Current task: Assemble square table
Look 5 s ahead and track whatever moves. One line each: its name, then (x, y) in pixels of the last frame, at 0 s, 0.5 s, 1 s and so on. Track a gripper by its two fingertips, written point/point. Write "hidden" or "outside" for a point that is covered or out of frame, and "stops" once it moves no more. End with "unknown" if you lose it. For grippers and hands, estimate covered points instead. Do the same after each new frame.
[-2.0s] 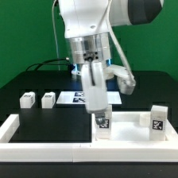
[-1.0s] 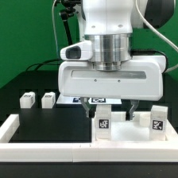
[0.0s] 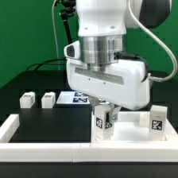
gripper: (100, 117)/(110, 121) (104, 117)/(105, 122) (99, 116)/(111, 124) (93, 117)/(116, 123) (91, 120)/(118, 121) (97, 120)/(109, 122) (103, 118)/(103, 123) (105, 117)/(101, 125) (103, 115)/(110, 125) (96, 117)/(114, 124) (92, 120)/(120, 122)

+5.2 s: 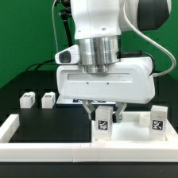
gripper: (95, 120)/(116, 122) (99, 120)/(108, 123) (105, 119)/(104, 124) (106, 118)/(101, 124) (111, 111)/(101, 122) (114, 102)/(105, 112) (114, 102)/(105, 112) (107, 100)/(115, 105) (99, 102)/(120, 104) (92, 105)/(122, 104) (86, 111)/(116, 109)

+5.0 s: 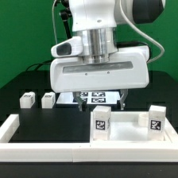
white table leg: (102, 124) (102, 124) (102, 124) (102, 124) (102, 123) (99, 120) (96, 116) (99, 114) (112, 113) (124, 112) (130, 110)
white table leg: (157, 124) (157, 124) (157, 124) (157, 124) (156, 122) (146, 116) (136, 109) (130, 104) (130, 101) (131, 99) (124, 97)
white square tabletop: (128, 131) (128, 131) (129, 131) (129, 131) (127, 131) (116, 127) (105, 123) (100, 121) (102, 121) (105, 120) (104, 121)
gripper: (86, 111)/(116, 109) (79, 130)/(107, 131) (84, 134)/(102, 134) (91, 134)/(94, 134) (91, 134)/(94, 134) (75, 126)/(78, 126) (70, 126)/(72, 126) (70, 127)/(72, 127) (86, 129)/(87, 129) (98, 131)/(99, 130) (107, 133)/(107, 132)

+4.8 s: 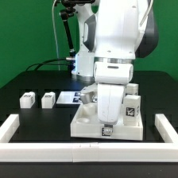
white table leg: (132, 111) (128, 109) (130, 106) (127, 105) (117, 105) (117, 105) (125, 104) (133, 103) stops
white table leg: (131, 97) (111, 96) (99, 97) (86, 98) (73, 103) (72, 104) (80, 101) (88, 99) (89, 102) (88, 104) (88, 104)
white square tabletop: (107, 120) (99, 122) (96, 124) (94, 127) (92, 130) (95, 130) (103, 129) (111, 128) (113, 129) (112, 131) (112, 131)
gripper: (109, 133)/(109, 132) (107, 134)/(106, 132) (113, 133)/(111, 132) (119, 133)/(117, 132) (128, 132)/(125, 132) (127, 132)/(124, 132) (144, 133)/(142, 133) (150, 133)/(148, 132) (147, 133)/(145, 132) (151, 135)/(129, 129) (151, 136)/(124, 129)

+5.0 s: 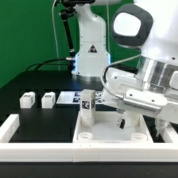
gripper: (151, 136)/(124, 129) (151, 119)/(123, 110) (111, 94)/(85, 82) (94, 97)/(71, 85) (83, 95)/(71, 83) (58, 91)/(59, 80) (55, 91)/(63, 82) (37, 91)/(57, 86) (38, 91)/(61, 89) (30, 90)/(53, 89) (33, 92)/(56, 90)

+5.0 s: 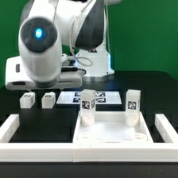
white table leg: (49, 100) (49, 100) (49, 100) (50, 100) (51, 94) (48, 80) (48, 80) (46, 80) (59, 83) (62, 86) (73, 89)
gripper: (33, 92)/(56, 90) (32, 97)/(55, 96) (37, 99)/(59, 98) (42, 100)/(57, 99) (45, 100)/(54, 99) (41, 83)/(51, 81) (40, 83)/(50, 82) (39, 78)/(50, 77) (52, 81)/(64, 81) (61, 81)/(74, 82) (53, 81)/(67, 83)

